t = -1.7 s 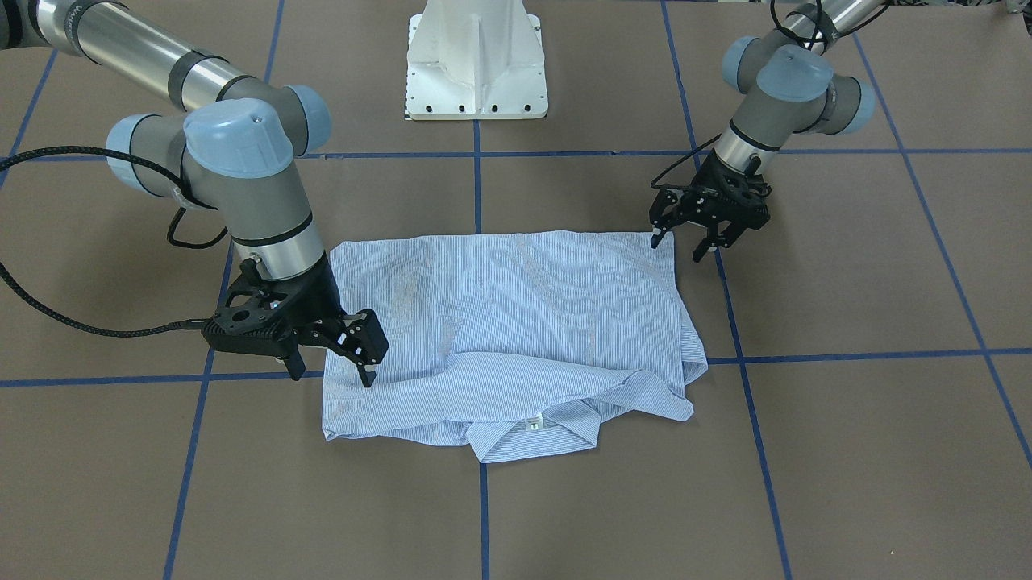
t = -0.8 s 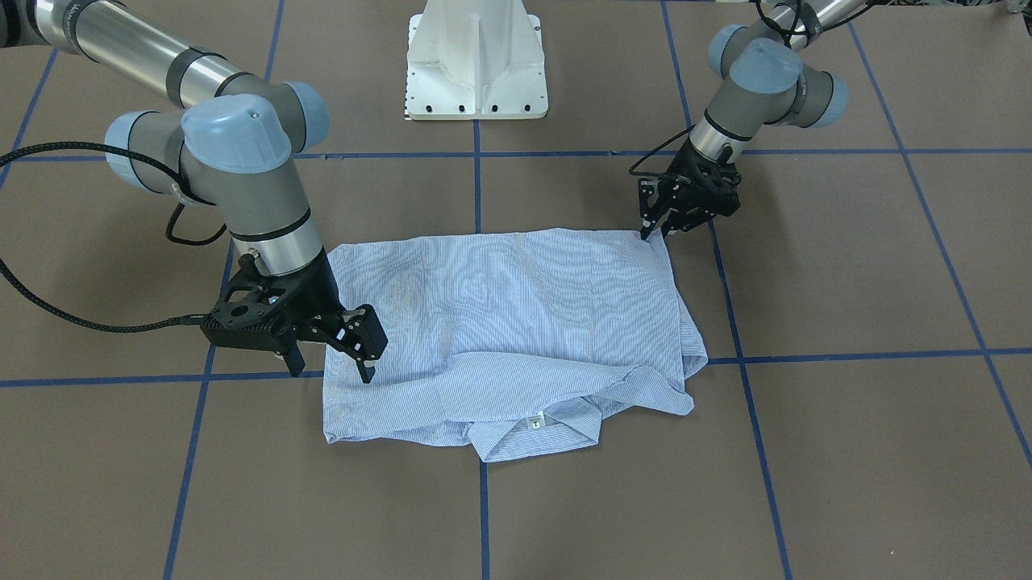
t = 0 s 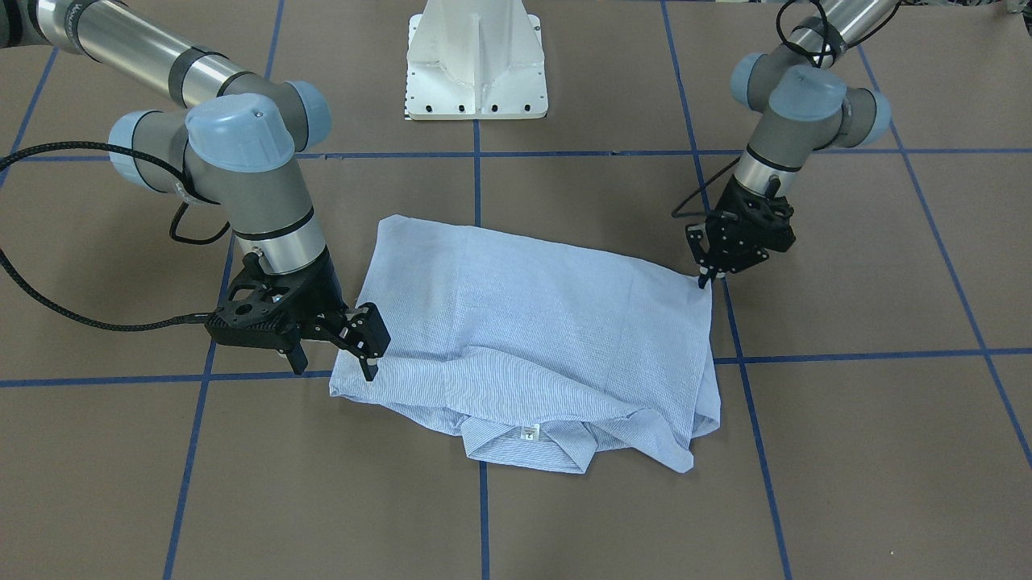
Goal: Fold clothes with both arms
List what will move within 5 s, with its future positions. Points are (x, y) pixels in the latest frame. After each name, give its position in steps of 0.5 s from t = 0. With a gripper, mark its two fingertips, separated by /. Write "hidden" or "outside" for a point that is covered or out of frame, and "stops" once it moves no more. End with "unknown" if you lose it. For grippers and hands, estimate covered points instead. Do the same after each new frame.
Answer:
light blue striped shirt: (537, 342) (548, 370) (559, 398) (564, 412) stops
robot's left gripper: (708, 297)/(707, 297) (744, 426)/(743, 426) (730, 533)/(729, 533) (746, 545)/(712, 537) (777, 491)/(702, 466) (779, 473)/(705, 448) (767, 465)/(695, 441) stops
robot's right gripper: (371, 376)/(306, 371) (372, 376)/(307, 370) (374, 374)/(310, 369) (385, 370)/(322, 363) (432, 341)/(380, 323) (463, 304)/(422, 279) (463, 289)/(424, 264) (464, 296)/(424, 272) (462, 305)/(423, 281) (465, 303)/(431, 283) (461, 298)/(449, 291)

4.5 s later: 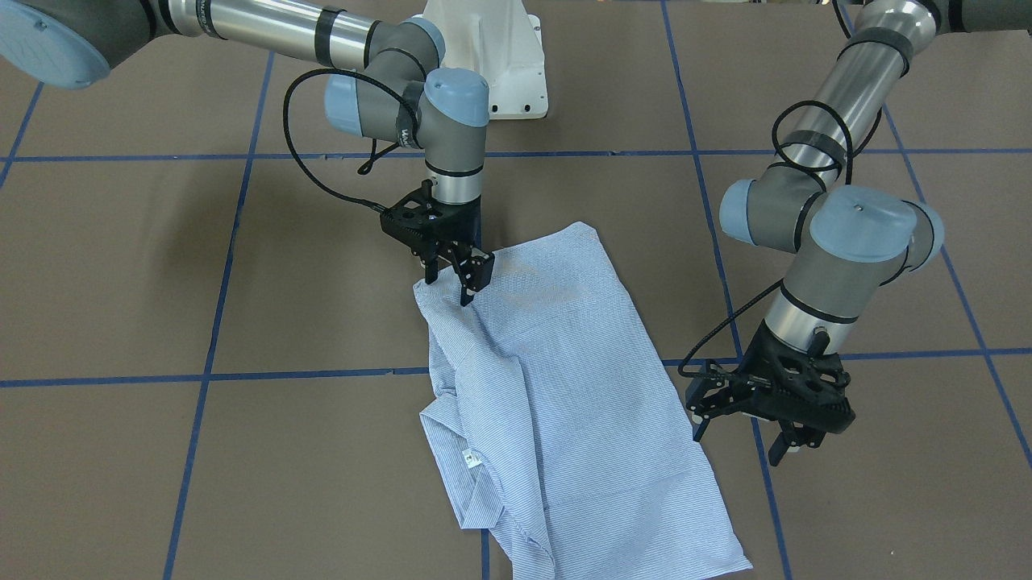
light blue striped shirt: (564, 412) (564, 412) (562, 410) (555, 404) (552, 401) (552, 401) (552, 401) (552, 401) (552, 401) (551, 401) (541, 395)
robot's left gripper: (769, 461)/(698, 438) (767, 459)/(697, 435) (762, 446)/(692, 423) (697, 340)/(638, 319) (628, 217)/(585, 207) (588, 206)/(553, 208) (582, 214)/(549, 218) (583, 221)/(553, 224) (579, 227)/(549, 231) (562, 232)/(542, 235) (549, 228)/(548, 228)
robot's right gripper: (465, 303)/(431, 283) (461, 298)/(448, 290) (459, 291)/(458, 291) (442, 279)/(441, 278) (438, 278)/(437, 277) (437, 278)/(436, 278) (438, 278)/(437, 277) (439, 277)/(438, 276) (438, 277)/(437, 276) (437, 278)/(436, 277) (431, 268)/(430, 267)

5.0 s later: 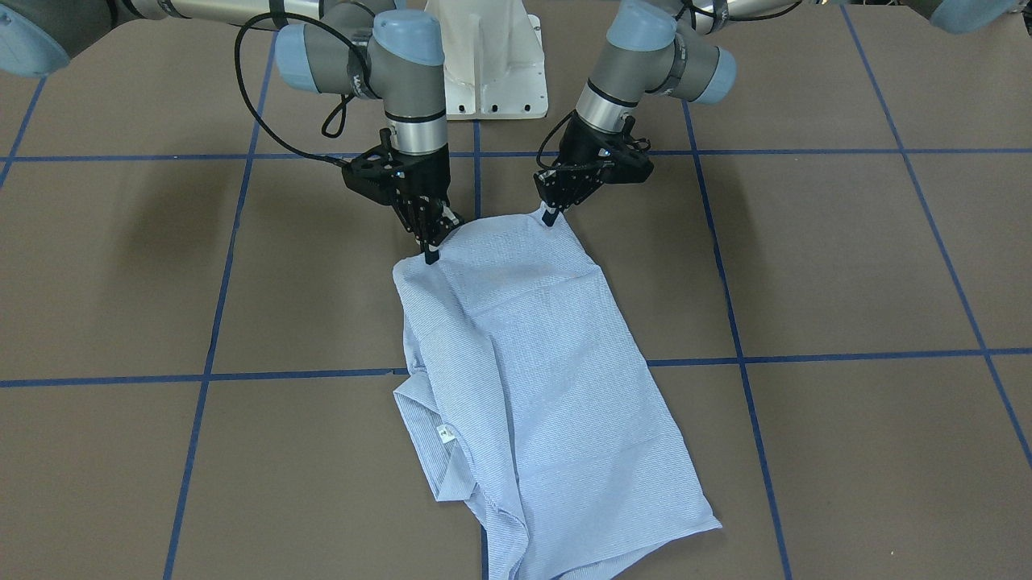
light blue striped shirt: (540, 395) (513, 307) (494, 253) (491, 268) (495, 295) (500, 321) (503, 328) stops
robot's left gripper: (548, 226)/(547, 226) (521, 153)/(520, 153) (525, 92)/(525, 91) (553, 164)/(552, 164) (572, 244)/(571, 244) (586, 326)/(585, 326) (609, 385)/(602, 385) (702, 385)/(645, 368) (868, 357)/(796, 329) outside/(974, 287) outside
robot's right gripper: (431, 263)/(429, 263) (426, 159)/(425, 159) (409, 110)/(407, 109) (403, 165)/(401, 165) (410, 258)/(408, 257) (444, 355)/(442, 355) (450, 385)/(435, 380) (432, 394)/(371, 377) (234, 335)/(157, 332) (7, 262)/outside outside

